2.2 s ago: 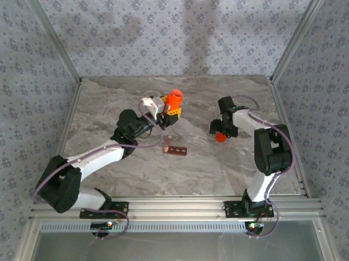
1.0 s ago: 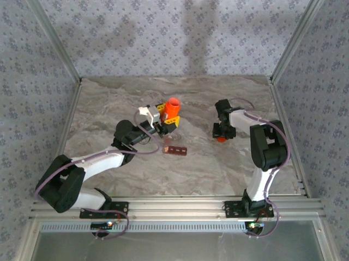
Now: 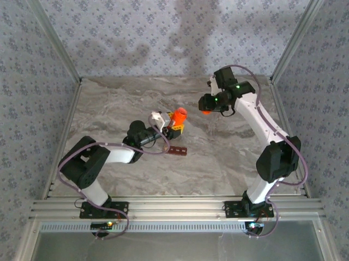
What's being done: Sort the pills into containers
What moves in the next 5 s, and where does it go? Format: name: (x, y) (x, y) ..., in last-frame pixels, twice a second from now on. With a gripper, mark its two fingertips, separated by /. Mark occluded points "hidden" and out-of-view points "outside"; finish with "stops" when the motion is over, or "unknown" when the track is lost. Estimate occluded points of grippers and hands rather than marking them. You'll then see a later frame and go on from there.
orange pill bottle: (178, 118) (183, 119) (186, 120) (187, 121) (188, 122) (188, 124) (188, 125) (188, 124) (189, 121) (187, 113) (187, 111)
orange bottle cap: (206, 109) (199, 111) (194, 115) (194, 116) (194, 117) (193, 118) (193, 120) (193, 119) (194, 116) (191, 107) (190, 104)
robot's left gripper: (178, 116)/(183, 124) (184, 119)/(188, 127) (186, 119)/(190, 127) (187, 120)/(190, 128) (187, 122)/(190, 131) (187, 123)/(190, 132) (186, 126)/(189, 134) (187, 124)/(190, 132) (188, 121)/(191, 130) (188, 114)/(191, 122) (189, 113)/(192, 121)
robot's right gripper: (201, 108)/(210, 108) (194, 108)/(202, 108) (190, 114)/(198, 113) (188, 116)/(195, 115) (189, 118)/(196, 118) (188, 120)/(194, 119) (187, 121)/(194, 122) (185, 120)/(195, 122) (186, 106)/(199, 110) (197, 99)/(209, 100) (191, 102)/(204, 98)

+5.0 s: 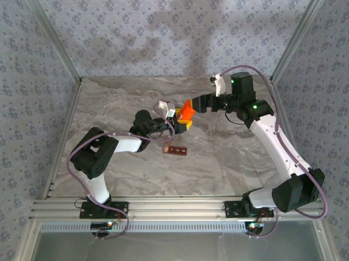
robot's right gripper: (191, 102)/(204, 98) (185, 106)/(197, 101) (187, 107)/(194, 104) (187, 105)/(193, 104) (187, 103)/(194, 105) (188, 103)/(195, 106) (189, 100)/(203, 102) (189, 102)/(201, 98) (185, 110)/(194, 105) (186, 110)/(192, 107) (185, 109)/(190, 108)

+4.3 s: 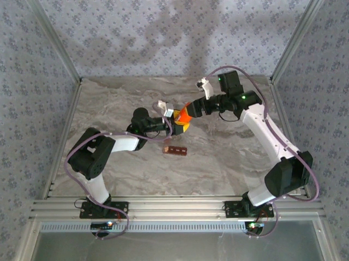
robot's right gripper: (185, 111)/(194, 107) (186, 110)/(191, 108) (184, 108)/(190, 109) (184, 107)/(191, 109) (190, 103)/(203, 105) (188, 104)/(199, 99) (185, 110)/(193, 105) (185, 109)/(192, 105) (185, 107)/(190, 104) (183, 108)/(190, 107) (184, 107)/(193, 110)

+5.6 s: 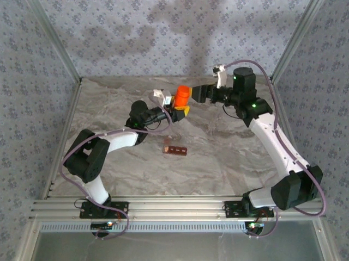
robot's right gripper: (190, 90)/(201, 88) (179, 91)/(189, 86) (179, 91)/(185, 88) (183, 90)/(187, 87) (182, 89)/(186, 87) (179, 91)/(185, 88) (181, 90)/(186, 87) (177, 88)/(183, 85) (179, 86)/(184, 84) (183, 90)/(186, 88) (181, 88)/(187, 83)

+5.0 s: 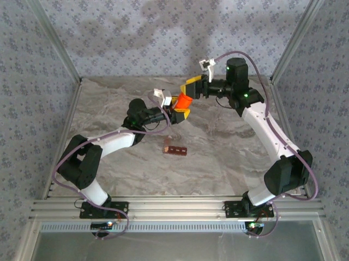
orange pill bottle: (184, 100) (184, 100) (184, 101) (184, 100) (184, 100) (182, 96) (178, 93) (178, 97) (180, 104) stops
orange bottle cap: (188, 92) (188, 92) (188, 92) (188, 92) (188, 91) (186, 87) (181, 84) (181, 88) (184, 96) (184, 97) (182, 96)
robot's left gripper: (186, 102)/(189, 109) (186, 102)/(189, 110) (186, 103)/(190, 110) (187, 103)/(190, 110) (187, 101)/(189, 109) (186, 98)/(187, 105) (184, 93)/(187, 100) (179, 97)/(184, 103) (183, 107)/(186, 115) stops
robot's right gripper: (181, 88)/(187, 83) (181, 90)/(187, 86) (185, 95)/(190, 91) (186, 95)/(189, 92) (187, 95)/(191, 91) (183, 91)/(188, 88) (178, 86)/(185, 86) (184, 90)/(196, 91) (189, 95)/(197, 91) (184, 103)/(190, 99) (185, 99)/(186, 98)

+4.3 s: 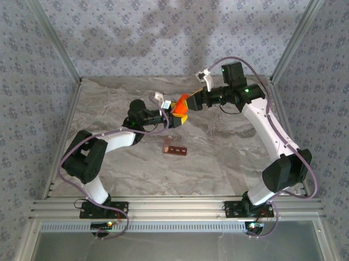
orange pill bottle: (182, 105) (180, 104) (178, 103) (180, 104) (183, 105) (183, 106) (184, 106) (190, 104) (201, 102) (213, 113) (216, 119)
orange bottle cap: (185, 98) (183, 96) (180, 95) (181, 95) (184, 97) (185, 98) (186, 98) (193, 95) (204, 91) (216, 103) (219, 110)
robot's left gripper: (185, 109)/(187, 116) (185, 109)/(187, 116) (183, 105)/(186, 111) (185, 107)/(188, 114) (189, 109)/(191, 117) (190, 110)/(191, 117) (190, 111)/(192, 118) (182, 102)/(190, 116) (176, 103)/(186, 116) (164, 100)/(178, 110) (154, 101)/(170, 111)
robot's right gripper: (184, 103)/(191, 98) (185, 102)/(188, 99) (181, 109)/(183, 108) (185, 96)/(195, 93) (178, 102)/(187, 97) (181, 103)/(186, 99) (181, 103)/(187, 100) (189, 98)/(196, 95) (199, 94)/(207, 92) (211, 105)/(220, 105) (215, 116)/(223, 117)

